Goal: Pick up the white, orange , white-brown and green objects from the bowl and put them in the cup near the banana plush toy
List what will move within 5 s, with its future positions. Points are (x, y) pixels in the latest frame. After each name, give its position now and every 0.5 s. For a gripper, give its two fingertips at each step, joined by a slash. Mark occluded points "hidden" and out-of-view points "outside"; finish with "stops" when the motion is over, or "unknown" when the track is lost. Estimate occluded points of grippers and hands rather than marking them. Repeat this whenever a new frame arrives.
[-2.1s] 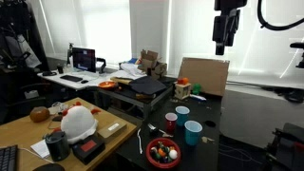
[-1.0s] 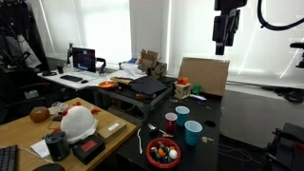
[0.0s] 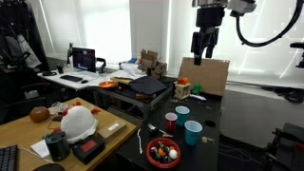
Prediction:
gripper: (207, 58)/(197, 64) (191, 82)/(181, 89) (185, 100)/(176, 110) (180, 115)/(173, 126) (177, 132)/(169, 144) (176, 142)/(168, 154) (175, 144)/(167, 156) (176, 144)/(168, 156) (176, 149)/(168, 161) (175, 153)/(170, 161) (174, 152)/(171, 158)

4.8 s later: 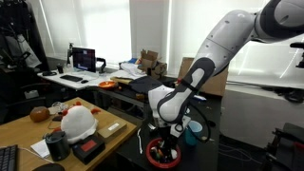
white ball: (173, 154) (171, 146) (171, 132) (177, 117) (178, 107) (180, 101) (184, 101) (186, 101) (184, 101) hidden hidden
gripper: (174, 154)/(171, 159) (172, 146)/(168, 152) (172, 132)/(169, 137) (179, 119)/(174, 122) (183, 106)/(177, 108) (183, 102)/(177, 104) (187, 102)/(181, 103) (189, 102)/(183, 103) (188, 102)/(182, 104) (186, 102)/(181, 103) (188, 103)/(180, 105)

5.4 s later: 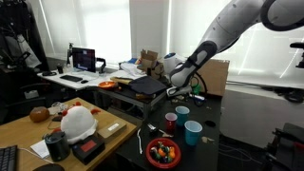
small orange toy: (162, 152) (162, 152) (162, 152) (162, 152) (162, 152) (162, 152) (162, 152) (162, 156) (162, 159) stops
gripper: (185, 101)/(173, 103) (172, 100)/(158, 103) (166, 111)/(152, 116) (169, 123)/(155, 129) (168, 135)/(153, 140) (170, 142)/(156, 148) (167, 143)/(154, 149) (164, 149)/(159, 151) (161, 152)/(161, 153) (161, 145)/(160, 146) (170, 147)/(163, 152)

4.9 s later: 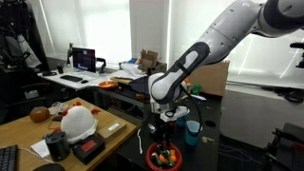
small orange toy: (162, 159) (163, 159) (163, 159) (164, 159) (164, 159) (164, 158) (168, 144) (174, 130) (184, 118) (187, 108) (186, 103)
gripper: (168, 147)/(162, 150) (172, 147)/(161, 156) (170, 148)/(160, 158) (169, 150)/(160, 160) (166, 156)/(162, 160) (165, 154)/(161, 159) (168, 141)/(165, 145) (178, 126)/(174, 129) (189, 113)/(184, 115) (191, 105)/(185, 107) (191, 102)/(185, 103)

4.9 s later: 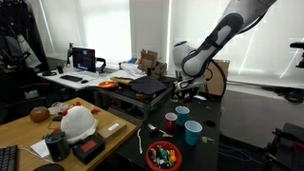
gripper: (190, 102)/(185, 103) (190, 101)/(185, 103) (188, 100)/(183, 102) (187, 102)/(182, 104) (188, 102)/(179, 104) (182, 97)/(169, 102) (172, 105)/(159, 111) (168, 111)/(156, 118) (166, 110)/(155, 118) (163, 117)/(152, 125) (162, 128)/(151, 137)

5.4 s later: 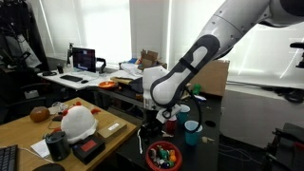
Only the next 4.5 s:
white-brown toy: (152, 153) (152, 153) (152, 153) (152, 153) (152, 153) (152, 154) (152, 154) (152, 152) (152, 146) (155, 134)
gripper: (159, 134)/(148, 143) (159, 139)/(147, 149) (158, 144)/(146, 154) (157, 146)/(146, 156) (158, 147)/(147, 157) (158, 148)/(147, 158) (155, 152)/(149, 157) (155, 150)/(150, 155) (155, 144)/(150, 148) (157, 132)/(151, 136)

